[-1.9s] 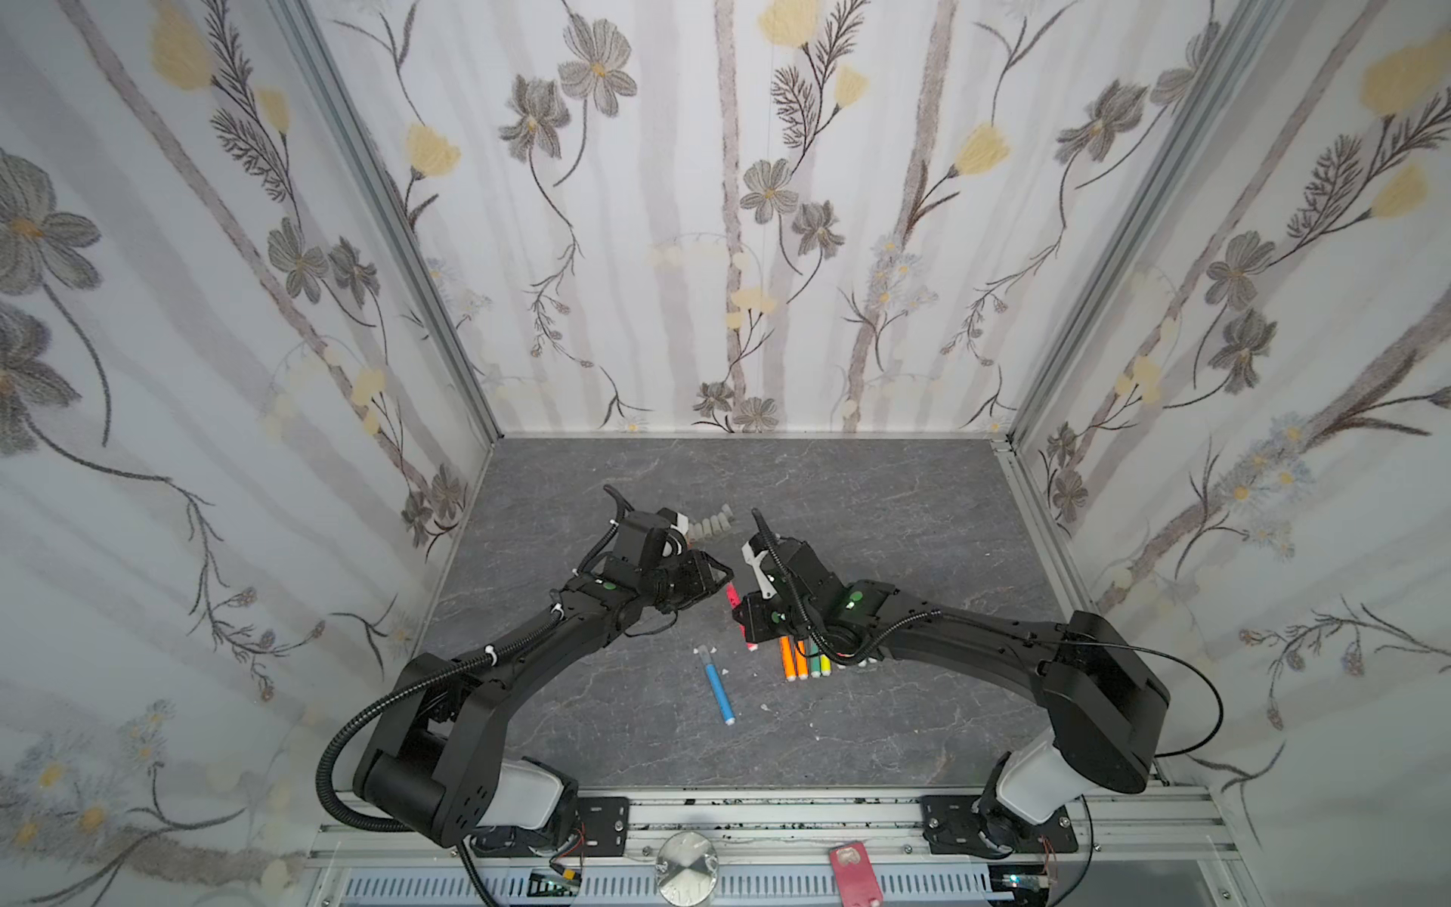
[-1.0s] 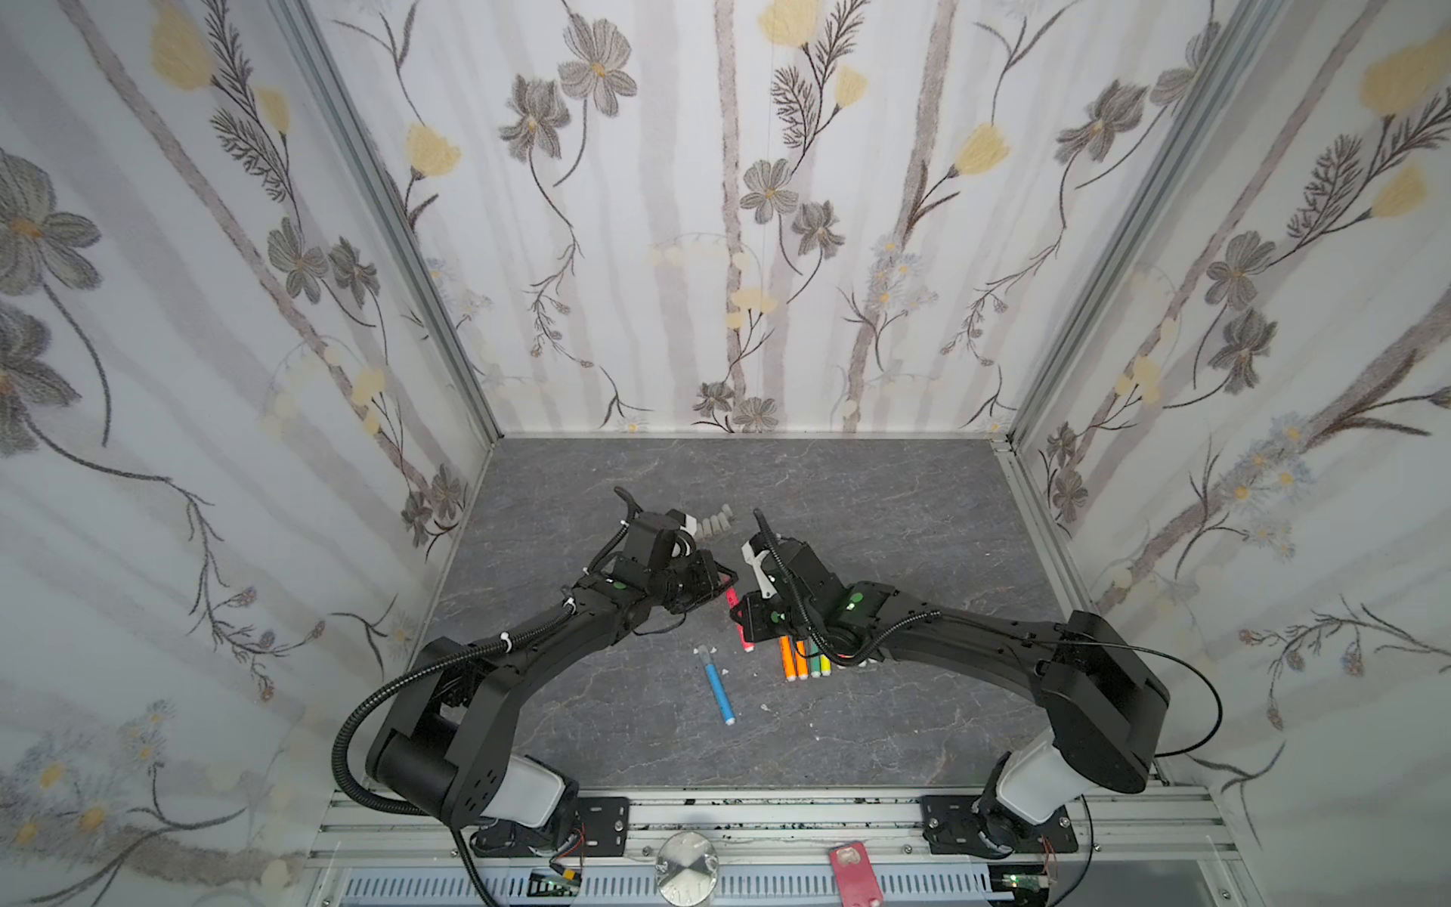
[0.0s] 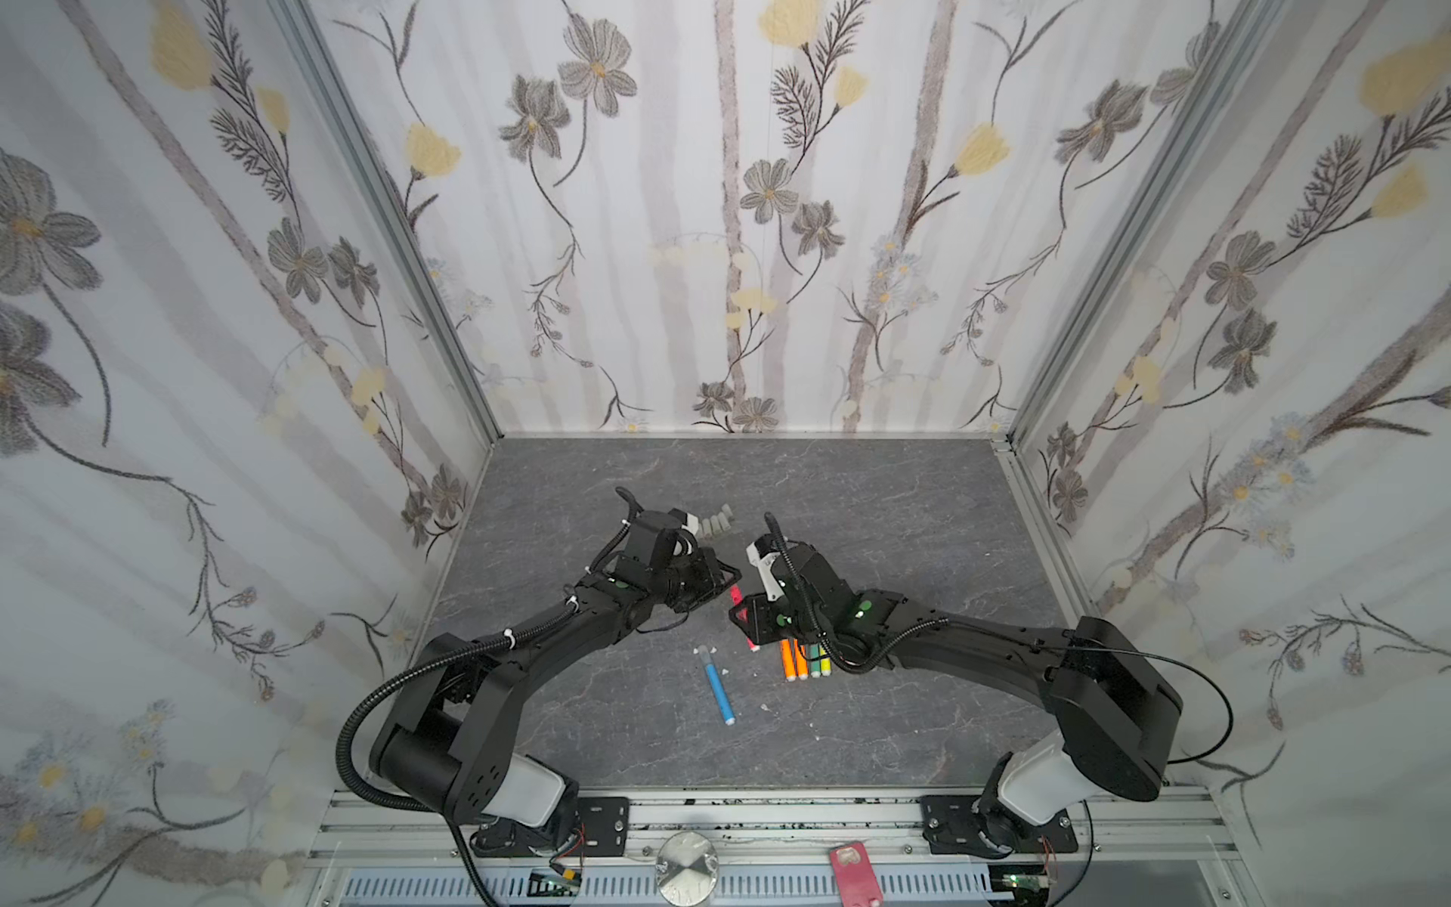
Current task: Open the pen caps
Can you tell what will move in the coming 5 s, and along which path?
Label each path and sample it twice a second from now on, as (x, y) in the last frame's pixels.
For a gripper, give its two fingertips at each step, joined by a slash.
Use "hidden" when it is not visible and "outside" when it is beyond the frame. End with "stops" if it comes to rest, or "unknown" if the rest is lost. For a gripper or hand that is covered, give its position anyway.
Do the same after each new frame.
pink marker pen: (744, 614) (746, 614) (753, 610) (730, 594) (707, 578) (734, 603) (739, 601) (744, 601) (749, 603) (755, 634) (760, 645)
translucent pinkish pen cap: (732, 578) (734, 576) (739, 571) (712, 559) (685, 546) (719, 565) (723, 560) (726, 562) (732, 563) (697, 537) (653, 559)
left gripper: (739, 571)/(734, 580) (741, 569)/(737, 578) (748, 565)/(741, 574) (719, 552)/(713, 561) (689, 540)/(685, 549) (725, 558)/(721, 567) (730, 553)/(725, 562) (735, 556)/(730, 565) (741, 556)/(734, 565) (702, 532)/(697, 541) (658, 548)/(651, 559)
right gripper: (730, 614)/(746, 608) (734, 610)/(748, 603) (741, 603)/(755, 599) (741, 620)/(755, 613) (741, 637)/(755, 628) (719, 599)/(744, 592) (721, 599)/(744, 592) (724, 599)/(746, 592) (735, 603)/(753, 598) (741, 632)/(758, 627) (748, 649)/(764, 645)

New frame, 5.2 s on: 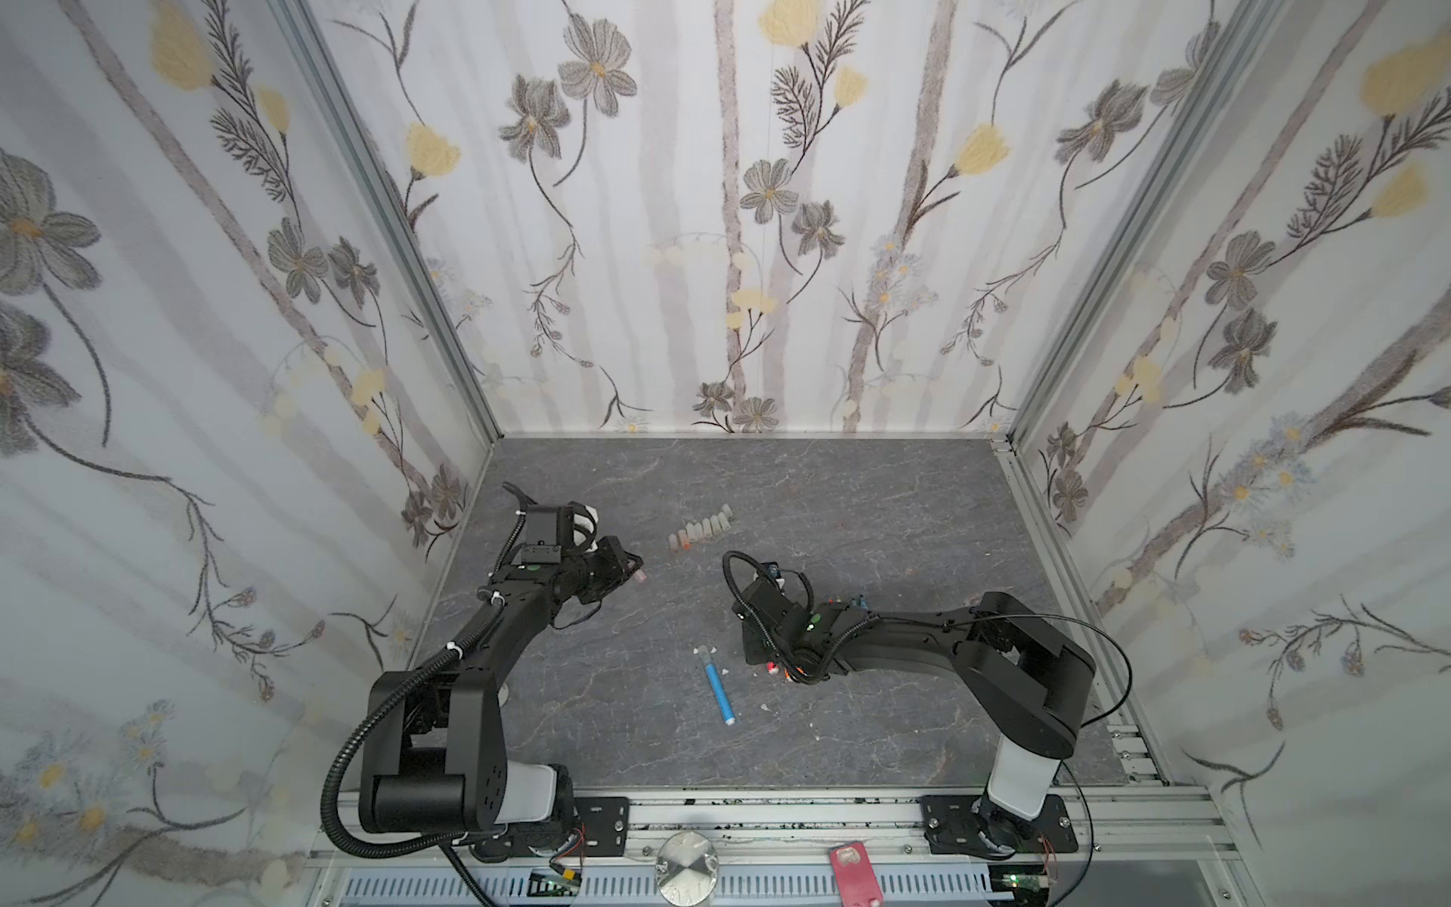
translucent pinkish pen cap: (637, 574) (636, 578) (635, 580) (637, 571) (644, 556) (655, 551) (664, 548) stops
left gripper: (642, 560)/(635, 571) (641, 564)/(634, 575) (640, 566)/(633, 577) (640, 559)/(634, 569) (647, 544)/(640, 554) (660, 540)/(653, 549) (667, 536)/(660, 545) (656, 535)/(649, 547) (640, 543)/(633, 556) (632, 558)/(626, 571) (645, 562)/(637, 576)
right gripper: (750, 653)/(766, 649) (755, 654)/(771, 649) (760, 655)/(775, 650) (763, 652)/(780, 649) (765, 649)/(784, 646) (768, 649)/(786, 646) (769, 650)/(787, 648) (739, 672)/(758, 668) (710, 695)/(731, 689) (708, 703)/(727, 696) (715, 688)/(731, 682)

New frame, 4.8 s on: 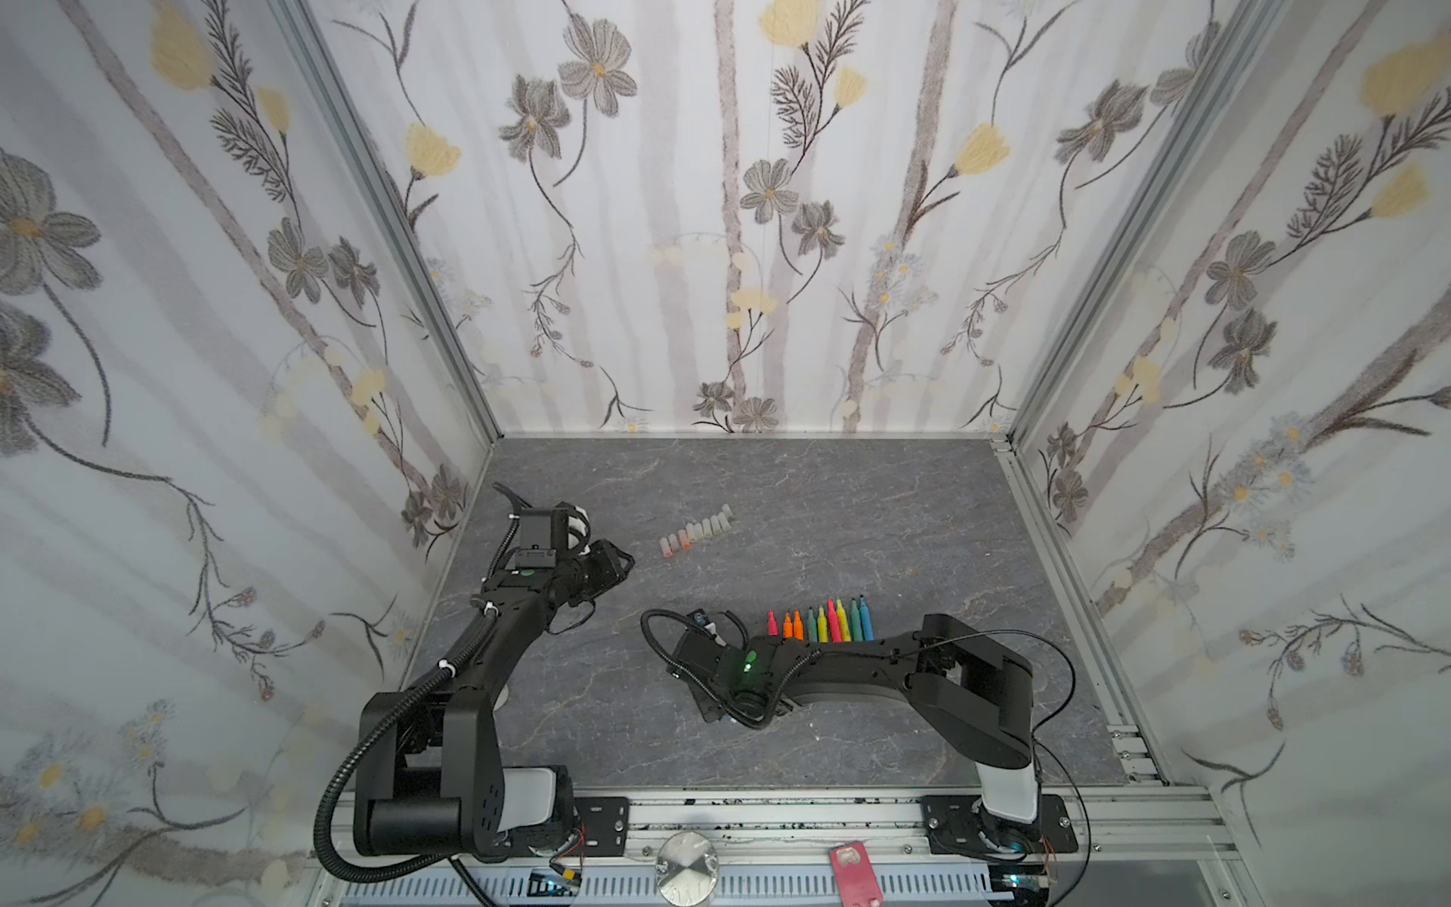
translucent grey pen cap: hidden (725, 605) (734, 587) (733, 582) (728, 583) (729, 581) (730, 580) (731, 576) (731, 568) (702, 531) (644, 542)
left gripper: (632, 558)/(626, 571) (670, 569)/(660, 584) (710, 574)/(697, 590) (731, 572)/(721, 588) (737, 571)/(730, 583) (737, 571)/(731, 581) (739, 571)/(732, 580) (740, 567)/(734, 576) (740, 559)/(733, 568) (707, 525)/(701, 535) (651, 533)/(644, 544)
right gripper: (710, 703)/(725, 696) (726, 659)/(742, 654) (741, 621)/(755, 617) (736, 614)/(750, 610) (730, 612)/(744, 608) (730, 614)/(745, 608) (730, 612)/(746, 608) (731, 606)/(747, 601) (733, 603)/(748, 599) (740, 635)/(754, 628) (741, 644)/(757, 639)

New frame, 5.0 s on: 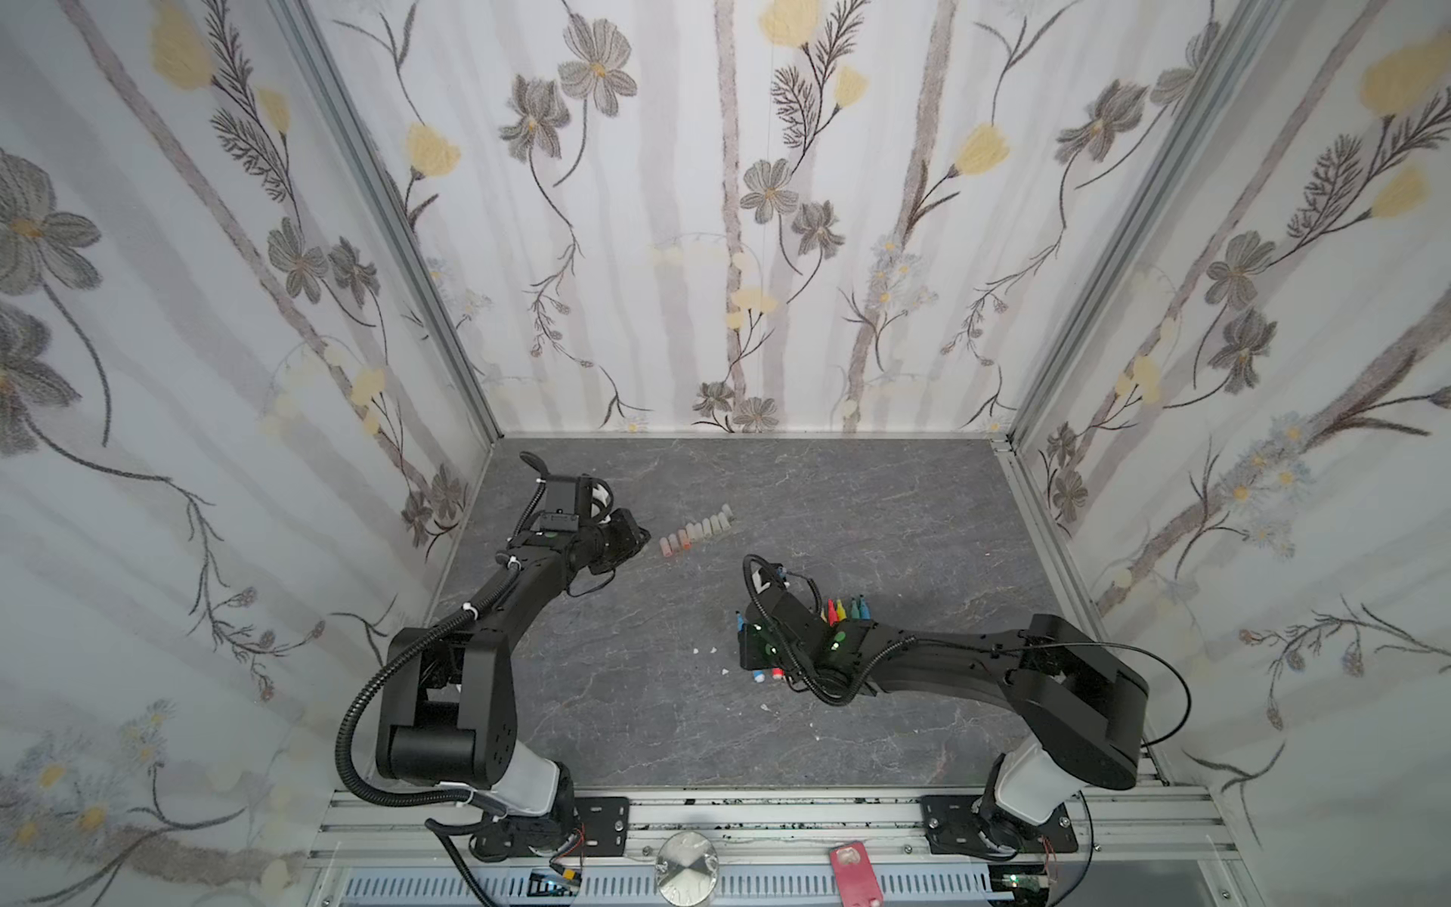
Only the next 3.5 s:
left gripper: (651, 533)/(644, 544) (642, 558)/(635, 567) (648, 560)/(642, 569) (656, 547)/(649, 556) (659, 539)/(652, 550) (662, 533)/(653, 546) (626, 478)/(632, 510) (601, 562)/(614, 603)
right gripper: (741, 644)/(757, 639) (750, 655)/(766, 651) (750, 655)/(766, 651) (749, 655)/(768, 651) (756, 643)/(777, 639) (766, 628)/(787, 624) (898, 517)/(889, 551) (943, 569)/(934, 605)

